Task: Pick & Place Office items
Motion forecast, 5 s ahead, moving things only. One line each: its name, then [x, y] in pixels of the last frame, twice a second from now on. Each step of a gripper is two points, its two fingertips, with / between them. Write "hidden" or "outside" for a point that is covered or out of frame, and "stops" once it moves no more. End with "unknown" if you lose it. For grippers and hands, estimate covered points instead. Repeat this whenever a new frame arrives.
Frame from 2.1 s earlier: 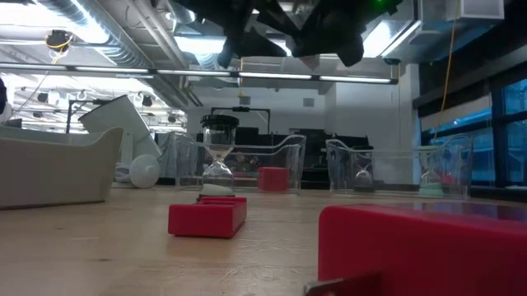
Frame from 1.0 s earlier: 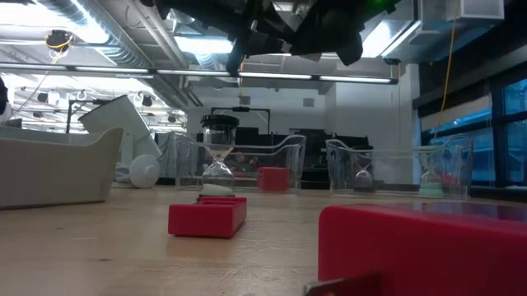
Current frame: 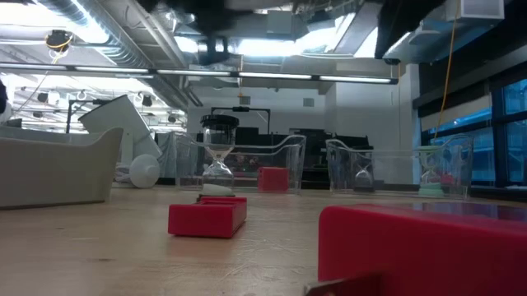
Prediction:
small white box with dark markings: [214, 49] [73, 83] hidden hidden hidden hidden hidden hidden hidden hidden hidden
robot's left gripper: [252, 10]/outside [50, 81]/[52, 77] [32, 140]/[31, 139] [39, 155]/[33, 153] [78, 100]/[75, 94] [128, 59]/[127, 51] [113, 60]/[112, 54] [102, 61]/[100, 58] stops
robot's right gripper: [389, 43]/[379, 56] [387, 44]/[376, 56] [384, 43]/[377, 56] [387, 42]/[378, 56] [395, 36]/[386, 57] [317, 8]/[313, 35] [249, 62]/[243, 82] [215, 103]/[220, 119] [200, 113]/[211, 124] [200, 129]/[212, 137] [202, 131]/[211, 136]

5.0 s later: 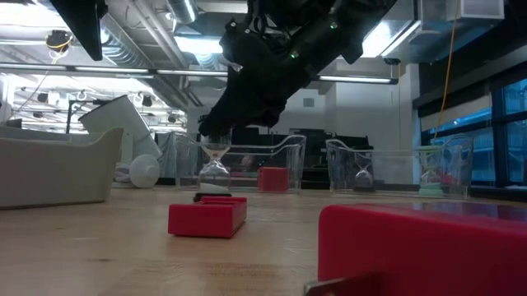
black-capped hourglass with white sand: [215, 159] [249, 131] [296, 131] [346, 137] [388, 145] [393, 159] [390, 158] [387, 164] [383, 169] stops
robot's left gripper: [99, 61]/[97, 58] [97, 62]/[95, 59] [99, 62]/[97, 59] [119, 58]/[120, 56] [126, 56]/[128, 55] [127, 56]/[129, 55] [127, 56]/[129, 54] [127, 56]/[129, 54] [126, 56]/[129, 54] [126, 56]/[129, 54] [134, 53]/[138, 52]
robot's right gripper: [202, 131]/[211, 136] [228, 106]/[235, 113] [297, 72]/[302, 76] [353, 73]/[360, 73] [375, 137]/[385, 134] [380, 146]/[392, 144] [379, 147]/[391, 144] [380, 157]/[393, 154] [371, 156]/[386, 154] [365, 145]/[386, 146] [387, 118]/[405, 128]

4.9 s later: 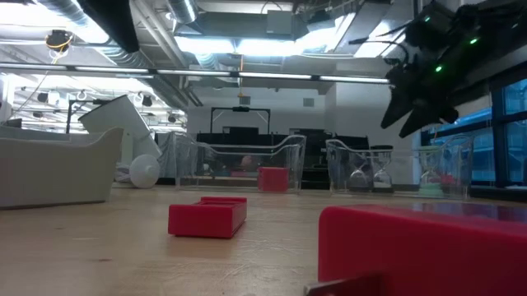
red plastic block: hidden hidden hidden hidden hidden hidden hidden [518, 206] [510, 205] [504, 205] [502, 205]
robot's left gripper: [133, 54]/[137, 53] [136, 53]/[141, 51] [141, 50]/[146, 49] [142, 50]/[147, 49] [140, 48]/[143, 46] stops
robot's right gripper: [383, 125]/[402, 134] [406, 95]/[419, 119] outside outside outside outside outside [483, 220]/[475, 216] [524, 197]/[507, 192] [513, 199]/[495, 190] outside/[509, 202]

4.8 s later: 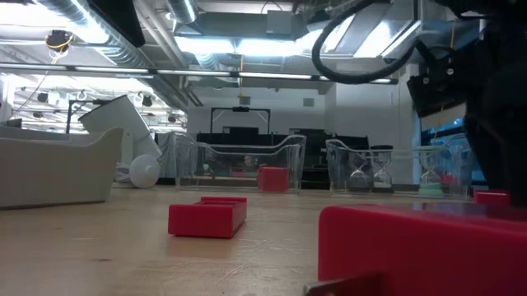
red plastic block: [502, 205] [501, 205] [387, 108] [316, 52] [279, 31] [265, 25] [263, 26] [255, 37] [239, 85] [236, 143] [242, 165]
robot's left gripper: [141, 47]/[143, 47] [140, 48]/[143, 47] [181, 31]/[187, 22] [242, 12]/outside [260, 34]/[277, 2] [264, 37]/[276, 11] [266, 34]/[273, 21] [263, 38]/[270, 25] [236, 78]/[243, 75] [236, 141]/[243, 143] [239, 166]/[245, 168]
robot's right gripper: outside/[507, 201] [525, 211]/[511, 203] [376, 102]/[370, 100] [312, 51]/[314, 39] [276, 34]/[280, 19] [261, 31]/[267, 19] [262, 31]/[268, 18] [279, 19]/[285, 19] [356, 37]/[356, 41] [390, 88]/[383, 83] [386, 117]/[380, 107]

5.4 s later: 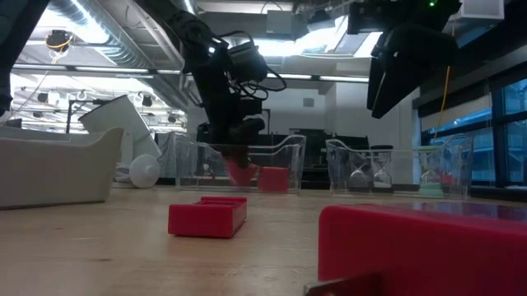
flat teal item: hidden hidden hidden hidden hidden hidden [355, 151] [316, 44] [304, 34] [292, 24] [290, 27]
robot's left gripper: [238, 167]/[246, 169] [232, 143]/[241, 145] [242, 67]/[248, 57] [240, 28]/[243, 8] [235, 17]/outside [235, 17]/outside [234, 19]/outside [261, 16]/outside [280, 38]/[296, 7] [288, 40]/[299, 17] [292, 31]/[296, 24]
robot's right gripper: [375, 114]/[371, 106] [380, 115]/[373, 109] [383, 94]/[359, 105] [449, 95]/[360, 123] [470, 243]/[367, 215] [446, 235]/[393, 222] [388, 150]/[367, 147] [329, 52]/[328, 47] [306, 36]/[308, 30] [302, 34]/[303, 28] [302, 39]/[303, 31]

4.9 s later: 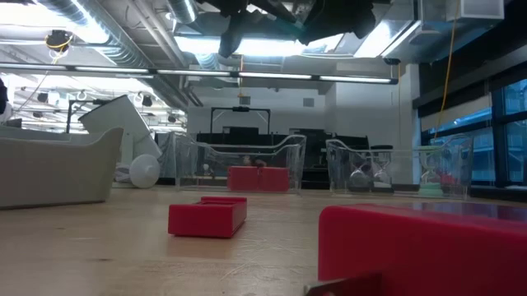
flat teal item: [290, 26] [285, 35] [255, 68] [166, 91] [78, 113] [7, 132] hidden hidden hidden hidden hidden
robot's left gripper: [292, 31]/[296, 24] [292, 31]/[295, 23] [251, 71]/[254, 64] [87, 75]/[89, 70] outside outside outside outside [109, 60]/[115, 50] [178, 94]/[198, 78] [208, 169]/[249, 146]
robot's right gripper: [302, 38]/[303, 31] [303, 45]/[303, 34] [354, 52]/[346, 58] [360, 56]/[353, 62] [359, 56]/[352, 62] [358, 56]/[353, 62] [358, 56]/[353, 62] [363, 53]/[355, 63] [358, 55]/[329, 68] [374, 61]/[360, 69] [381, 70]/[372, 71]

